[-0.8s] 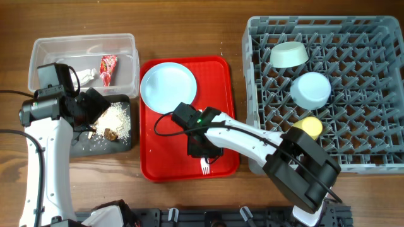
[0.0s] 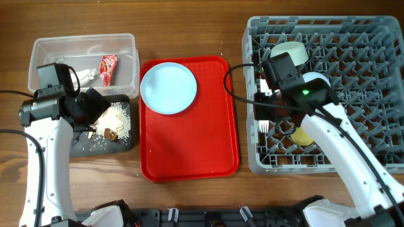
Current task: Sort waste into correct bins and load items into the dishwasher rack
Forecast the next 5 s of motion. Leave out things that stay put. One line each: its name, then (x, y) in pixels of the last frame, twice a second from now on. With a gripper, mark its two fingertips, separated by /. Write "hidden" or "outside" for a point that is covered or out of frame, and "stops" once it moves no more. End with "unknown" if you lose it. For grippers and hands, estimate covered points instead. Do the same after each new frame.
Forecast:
white plastic fork: (263, 105) (266, 124) stops
light blue plate: (169, 88) (169, 88) (188, 77) (213, 63) (243, 63) (278, 63) (271, 60) stops
robot's left gripper: (80, 130)/(103, 105) (80, 130)/(103, 105) (79, 130)/(103, 105) (80, 130)/(104, 105) (82, 130)/(105, 105) (98, 119)/(124, 99) (132, 110)/(163, 102) (132, 109)/(163, 102) (131, 119)/(163, 111) (136, 133)/(167, 126) (137, 134)/(168, 127)
robot's right gripper: (263, 109)/(266, 109) (244, 96)/(262, 96) (186, 97)/(203, 95) (232, 79)/(232, 79) (317, 52)/(317, 52) (288, 58)/(319, 62) (318, 69)/(318, 69) (292, 64)/(295, 64) (287, 99)/(297, 100) (279, 121)/(311, 120) (284, 122)/(320, 115)

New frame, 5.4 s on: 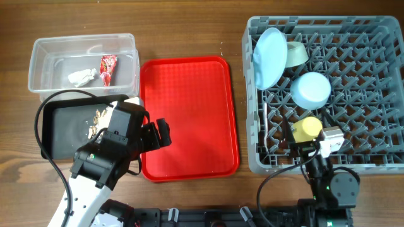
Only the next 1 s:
robot's left gripper: (137, 134)/(168, 127) (137, 134)/(168, 127) (135, 122)/(167, 117)

